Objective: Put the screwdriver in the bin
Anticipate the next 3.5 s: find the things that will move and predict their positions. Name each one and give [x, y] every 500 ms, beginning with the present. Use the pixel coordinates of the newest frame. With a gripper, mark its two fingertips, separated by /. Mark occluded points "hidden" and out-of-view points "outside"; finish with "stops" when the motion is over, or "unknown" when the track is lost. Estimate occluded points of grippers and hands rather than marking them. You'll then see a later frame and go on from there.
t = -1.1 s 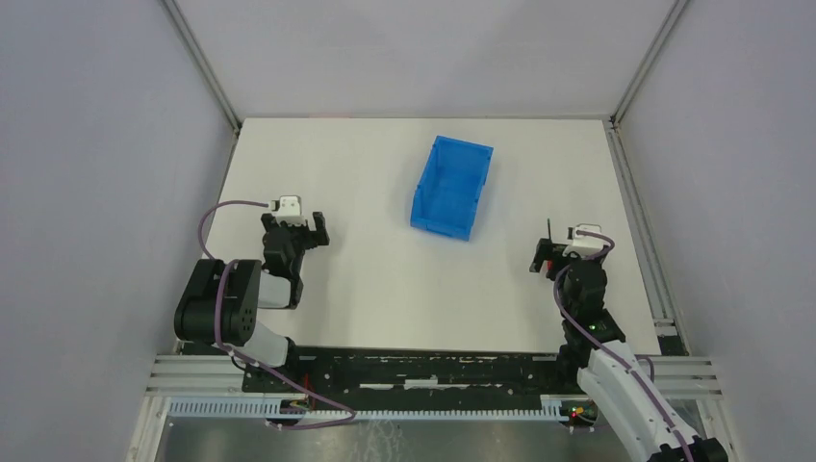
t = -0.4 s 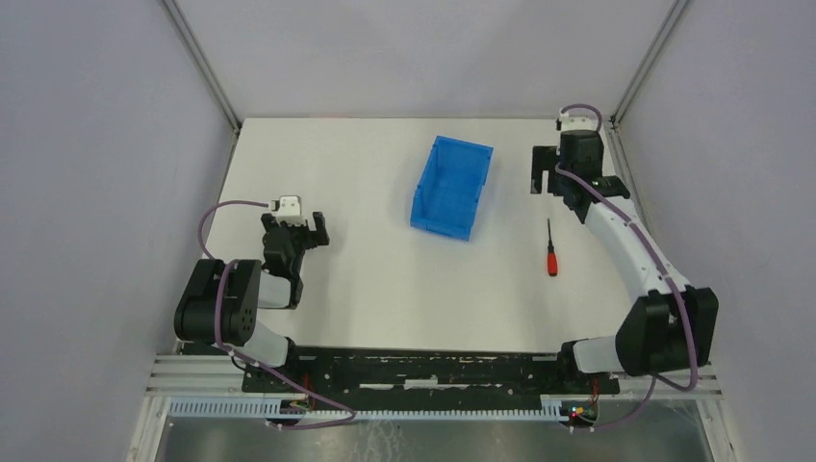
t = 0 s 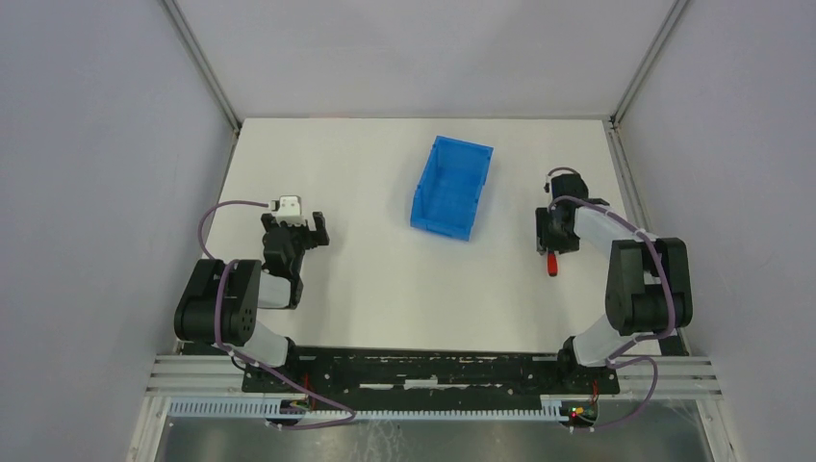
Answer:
red-handled screwdriver: [551, 249] [552, 239] [542, 180] [454, 171] [453, 194] stops
right gripper: [541, 250]/[561, 250] [548, 241]/[557, 240] [538, 181]/[548, 181] [450, 174]/[459, 173] [449, 197]/[459, 196] [445, 187]/[462, 187] [471, 190]/[493, 191] [527, 208]/[549, 213]

